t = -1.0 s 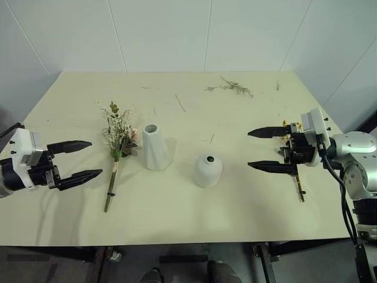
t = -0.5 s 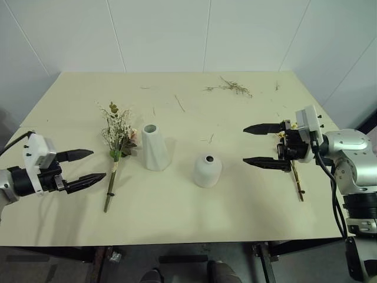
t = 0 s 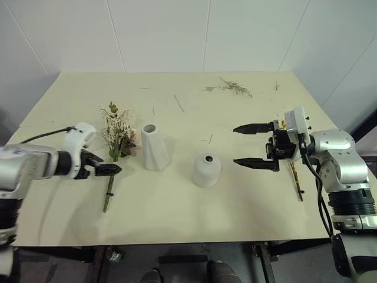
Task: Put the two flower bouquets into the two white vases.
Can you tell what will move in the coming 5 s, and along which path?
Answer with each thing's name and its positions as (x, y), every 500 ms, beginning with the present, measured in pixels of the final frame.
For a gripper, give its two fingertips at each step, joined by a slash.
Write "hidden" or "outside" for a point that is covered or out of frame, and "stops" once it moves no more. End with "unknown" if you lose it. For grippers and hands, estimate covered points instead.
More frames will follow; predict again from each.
pink rose and daisy bouquet: (118, 149) (118, 149) (120, 149) (118, 148) (100, 105) (54, 4) (97, 5) (113, 31) (115, 44) (118, 56) (125, 72)
left gripper: (104, 160)/(122, 169) (108, 171)/(125, 179) (112, 175)/(128, 183) (111, 176)/(115, 178) (106, 141)/(110, 143) (101, 57)/(106, 58) (135, 52)/(140, 54) (145, 84)/(150, 86) (148, 97)/(152, 99) (149, 104)/(154, 107) (150, 111)/(157, 118)
right gripper: (233, 130)/(233, 160) (225, 132)/(227, 165) (227, 127)/(230, 164) (227, 128)/(233, 166) (232, 125)/(234, 159) (240, 114)/(237, 144) (254, 115)/(243, 141) stops

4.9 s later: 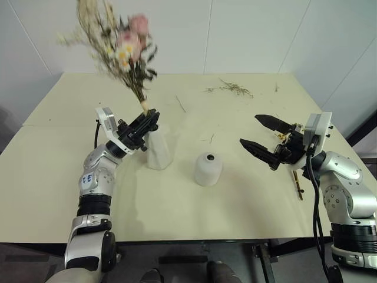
pink rose and daisy bouquet: (124, 68) (127, 89) (128, 93) (119, 94) stops
yellow dried flower bouquet: (292, 156) (294, 156) (295, 157) (290, 153) (288, 152) (280, 146) (256, 119) (246, 101) (235, 83) (230, 92) (224, 106)
left gripper: (154, 109)/(160, 113) (136, 119)/(147, 137) (137, 127)/(141, 156) (139, 129)/(141, 163) (140, 135)/(142, 171) (139, 140)/(142, 175) (134, 139)/(140, 169) (135, 139)/(143, 167) (137, 139)/(145, 165) stops
right gripper: (254, 116)/(240, 140) (255, 118)/(241, 142) (303, 131)/(285, 148) (303, 160)/(295, 167) (295, 169)/(291, 174) (285, 168)/(284, 171) (258, 151)/(256, 152) (235, 143)/(234, 145) (213, 135)/(211, 138) (210, 137)/(205, 143) (211, 138)/(203, 150)

